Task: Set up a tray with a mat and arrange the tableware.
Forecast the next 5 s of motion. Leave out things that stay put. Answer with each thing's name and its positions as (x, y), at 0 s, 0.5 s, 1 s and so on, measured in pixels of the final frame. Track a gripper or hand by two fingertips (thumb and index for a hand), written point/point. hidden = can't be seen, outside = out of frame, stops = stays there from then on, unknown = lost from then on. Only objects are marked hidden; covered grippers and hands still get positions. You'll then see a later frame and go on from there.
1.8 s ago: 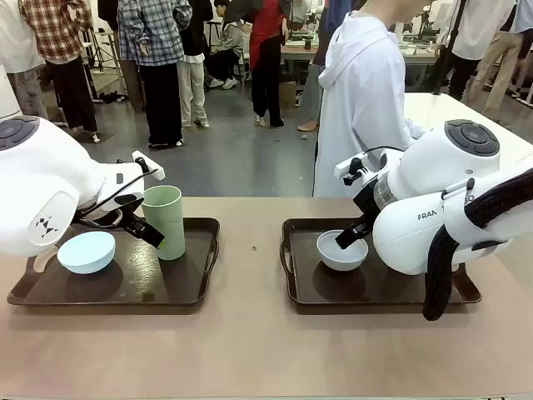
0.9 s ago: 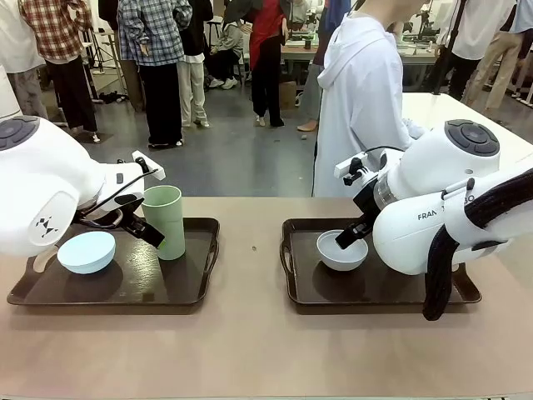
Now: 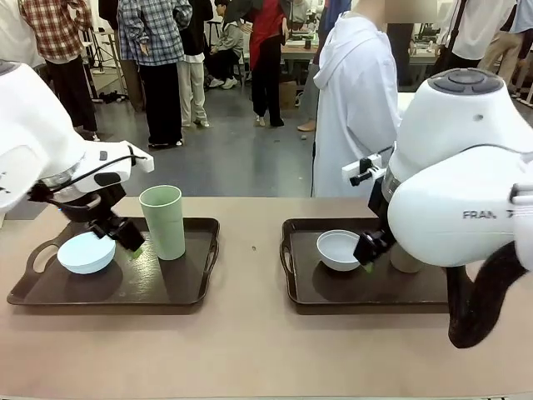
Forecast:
teal cloth mat: hidden hidden (426, 124) (421, 126) (395, 132) (352, 141) (284, 150) (214, 159) (180, 167) (154, 171) (141, 174)
hand on the left: outside outside (446, 98)/(447, 107) (430, 112)/(429, 120) (398, 123)/(396, 131) (350, 133)/(346, 142) (267, 142)/(264, 149) (199, 143)/(197, 147) (167, 146)/(163, 150) (134, 155)/(127, 158) (113, 161)/(105, 165)
hand on the right: outside outside outside outside outside (352, 127)/(355, 135) (297, 138)/(299, 148) (234, 154)/(238, 168) (198, 170)/(203, 179) (177, 167)/(185, 178) (168, 165)/(178, 176)
robot's left gripper: (137, 254)/(106, 235) (124, 271)/(90, 254) (122, 274)/(88, 256) (66, 261)/(46, 256) outside outside outside stops
robot's right gripper: (402, 246)/(366, 266) (425, 263)/(382, 283) (430, 271)/(385, 285) (482, 266)/(438, 248) outside/(513, 231) outside outside stops

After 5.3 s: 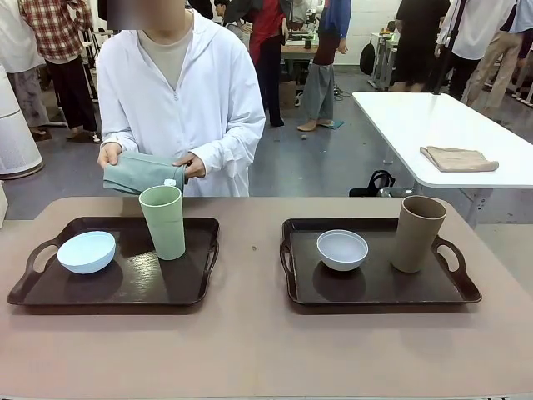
teal cloth mat: (144, 174) (137, 178) (141, 174) (146, 169) (151, 165) (165, 166) (180, 167) (184, 166) (185, 165) stops
hand on the left: (113, 162)/(105, 167) (107, 167)/(98, 172) (112, 161)/(104, 166) (117, 156)/(109, 161) (122, 151)/(114, 155) (143, 141)/(138, 154) (164, 131)/(163, 153) (170, 129)/(167, 152) (171, 128)/(166, 150) stops
hand on the right: (173, 163)/(183, 174) (167, 168)/(177, 177) (171, 162)/(181, 172) (176, 156)/(186, 166) (181, 150)/(191, 161) (178, 141)/(187, 152) (175, 133)/(183, 143) stops
robot's left gripper: outside outside outside outside outside outside (29, 195)/outside (37, 192)/outside (40, 195)/outside (79, 211)/(36, 220) (96, 225)/(53, 231)
robot's right gripper: outside outside outside outside outside (515, 245)/(505, 214) (387, 205)/(367, 206) (357, 201)/(335, 215) (356, 200)/(336, 215) (281, 206)/(276, 232) (220, 204)/(219, 230)

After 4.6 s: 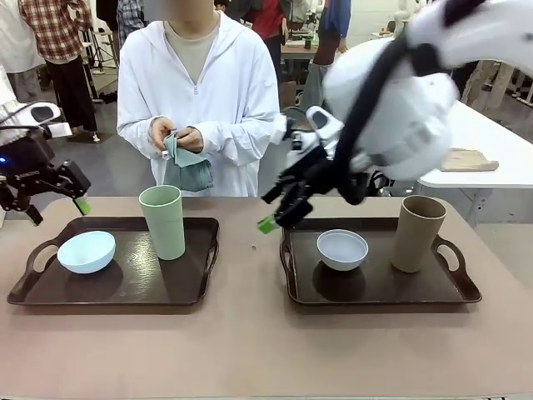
teal cloth mat: (187, 164) (186, 162) (178, 160) (167, 153) (161, 143) (154, 127) (154, 123) (164, 131) (173, 140) (168, 144) (166, 145)
hand on the left: (173, 127)/(166, 148) (170, 131)/(164, 147) (154, 132)/(148, 142) (122, 124)/(122, 130) (98, 105)/(107, 111) (115, 66)/(120, 77) (160, 61)/(165, 75) (160, 74)/(162, 86) (161, 87)/(158, 98) (169, 97)/(163, 107) (166, 100)/(161, 110)
hand on the right: (177, 135)/(178, 143) (180, 133)/(181, 141) (194, 132)/(196, 140) (219, 135)/(222, 144) (236, 140)/(239, 150) outside (183, 114)/(178, 123) (182, 109)/(178, 118) (180, 104)/(178, 113) (173, 106)/(174, 117) (170, 101)/(170, 112)
robot's left gripper: (85, 213)/(42, 223) (95, 225)/(53, 232) (93, 225)/(50, 230) (94, 227)/(52, 229) (85, 228)/(43, 231) (81, 232)/(40, 236) (82, 233)/(41, 237) (83, 235)/(42, 239) (83, 239)/(41, 244) (70, 255)/(58, 256) (63, 257)/(61, 257)
robot's right gripper: (264, 203)/(260, 229) (215, 202)/(214, 228) (214, 202)/(212, 226) (222, 204)/(218, 226) (202, 212)/(199, 235) (194, 213)/(188, 235) (184, 218)/(178, 239) (172, 216)/(166, 238) (165, 219)/(158, 240) (161, 221)/(156, 238) (160, 224)/(156, 235)

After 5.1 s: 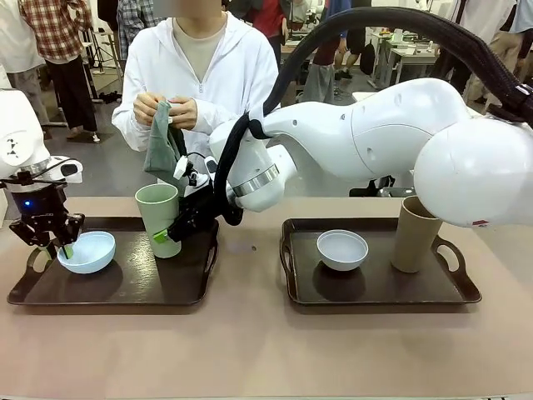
light blue bowl: (87, 252) (86, 250) (73, 229) (50, 190) (44, 177) stops
tall green cup: (160, 220) (161, 212) (164, 187) (168, 155) (174, 154) stops
teal cloth mat: (166, 145) (165, 146) (163, 144) (160, 140) (157, 159) (147, 207) (133, 240) (119, 273) (121, 273) stops
hand on the left: (164, 100)/(160, 110) (150, 103)/(143, 110) (125, 96)/(113, 98) (89, 75)/(76, 74) (64, 94)/(56, 98) (42, 164)/(33, 171) (26, 208)/(17, 222) (11, 252)/(0, 273) (76, 216)/(65, 218) (84, 208)/(74, 210) outside
hand on the right: (169, 100)/(169, 111) (176, 109)/(179, 118) (181, 114)/(186, 122) outside outside (217, 192)/(219, 203) (214, 228)/(220, 239) (210, 263)/(222, 276) (217, 214)/(223, 222) (229, 206)/(232, 212) outside
robot's left gripper: (64, 257)/(60, 257) (61, 254)/(60, 254) (54, 238)/(52, 239) (23, 197)/(21, 197) (16, 181)/(13, 181) (21, 183)/(18, 184) stops
robot's right gripper: (156, 230)/(156, 232) (163, 220)/(157, 235) (164, 192)/(157, 209) (176, 153)/(168, 173) (182, 162)/(174, 182) stops

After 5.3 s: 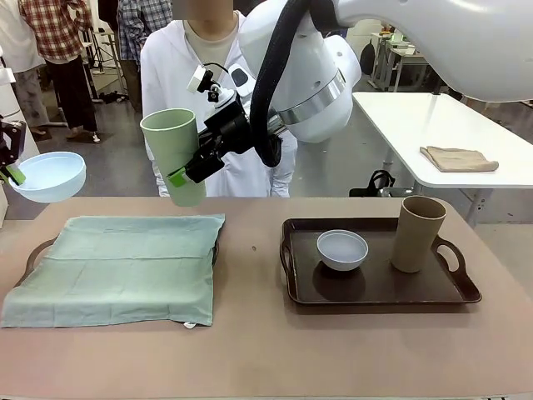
light blue bowl: (47, 177) (70, 202) (90, 219) (97, 230) (104, 240) (109, 248) stops
tall green cup: (175, 157) (171, 178) (171, 201) (173, 208) (176, 215) (179, 221) (185, 222) (188, 221) stops
robot's left gripper: (20, 182)/(18, 183) (42, 205)/(40, 206) (66, 225)/(65, 225) (77, 239)/(75, 239) (84, 247)/(82, 247) (100, 246)/(68, 253) (96, 248)/(72, 253) (99, 239)/(58, 247) (100, 215)/(58, 222) (109, 201)/(63, 204) (104, 204)/(56, 204)
robot's right gripper: (180, 162)/(172, 181) (174, 181)/(170, 200) (171, 204)/(168, 222) (173, 214)/(170, 231) (178, 221)/(176, 240) (179, 221)/(177, 241) (193, 222)/(189, 241) (219, 210)/(210, 227) (258, 217)/(235, 227) (299, 211)/(264, 218) (317, 206)/(276, 219)

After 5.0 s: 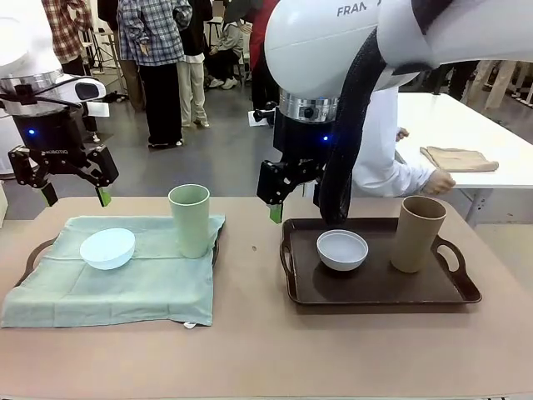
beige cloth mat: (459, 159) (461, 158) (462, 158) (459, 153) (452, 145) (439, 144) (429, 146) (397, 149) (357, 158) (344, 167) (356, 173)
hand on the left: (450, 177)/(455, 184) (462, 167)/(469, 176) (474, 158)/(482, 167) (476, 153)/(486, 163) outside (438, 139)/(438, 149) (424, 140)/(422, 149) (386, 142)/(385, 151) (335, 148)/(331, 159) (316, 151)/(312, 163) (323, 153)/(320, 167)
hand on the right: (400, 138)/(408, 134) (420, 140)/(429, 138) (439, 142)/(450, 142) (445, 141)/(456, 143) outside (435, 128)/(445, 127) (428, 127)/(436, 129) (399, 129)/(406, 133) (372, 140)/(380, 144) (369, 150)/(376, 158) (382, 155)/(390, 162)
robot's left gripper: (104, 204)/(56, 204) (106, 204)/(58, 204) (106, 204)/(58, 204) (106, 204)/(58, 204) (92, 197)/(54, 206) (39, 169)/(17, 200) outside outside outside outside outside
robot's right gripper: (317, 206)/(276, 219) (319, 206)/(278, 219) (318, 206)/(278, 219) (318, 206)/(278, 219) (399, 188)/(357, 187) (502, 191)/(471, 169) (529, 215)/(519, 183) outside/(531, 190) outside outside outside

